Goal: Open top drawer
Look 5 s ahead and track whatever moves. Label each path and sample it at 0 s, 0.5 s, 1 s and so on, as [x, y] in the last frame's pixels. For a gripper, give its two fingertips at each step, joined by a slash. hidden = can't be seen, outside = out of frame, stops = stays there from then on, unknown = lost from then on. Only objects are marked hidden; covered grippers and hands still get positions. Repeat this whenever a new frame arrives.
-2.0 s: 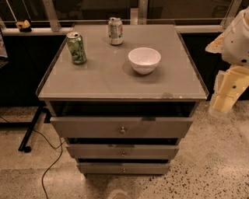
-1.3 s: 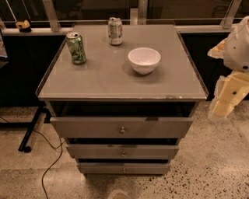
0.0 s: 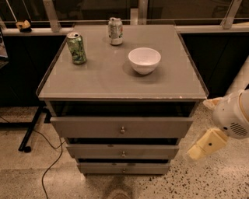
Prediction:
robot gripper with yellow fingers: [189, 158]/[204, 103] [186, 147]/[196, 112] [186, 131]/[189, 124] [185, 132]/[186, 128] [179, 137]/[181, 134] [166, 132]/[167, 129] [153, 127]/[154, 124] [152, 124]/[153, 121] [153, 119]/[154, 116] [159, 119]/[161, 116] [158, 114]/[160, 111]

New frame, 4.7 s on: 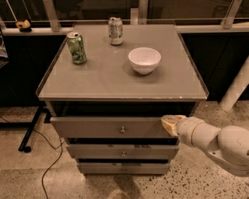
robot gripper with yellow fingers: [161, 119]/[163, 116] [156, 111]/[158, 108] [154, 108]/[157, 106] [154, 109]/[156, 107] [153, 110]/[155, 107] [152, 110]/[155, 108] [153, 110]/[156, 108] [154, 111]/[156, 108] [154, 111]/[157, 109] [156, 112]/[159, 109] [158, 113]/[160, 111]

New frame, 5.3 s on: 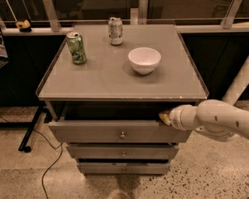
gray top drawer: [122, 116] [122, 118] [122, 120] [122, 122] [122, 124] [122, 127] [122, 130] [121, 134] [121, 139] [121, 145] [121, 148]
robot gripper with yellow fingers: [159, 115]/[161, 112] [159, 116]/[160, 114] [158, 118]/[160, 116] [156, 121]/[158, 118] [155, 123]/[156, 121] [154, 126]/[155, 124] [154, 130]/[156, 127] [154, 133]/[155, 131] [154, 138]/[155, 135] [155, 145]/[156, 142] [155, 151]/[156, 148]

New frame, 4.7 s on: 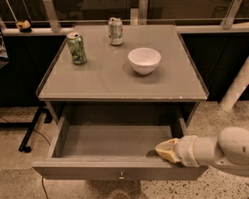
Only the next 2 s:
robot gripper with yellow fingers: [155, 149]/[156, 147] [155, 152]/[156, 149] [154, 149]/[155, 146] [152, 143]/[153, 141] [150, 138]/[151, 135]

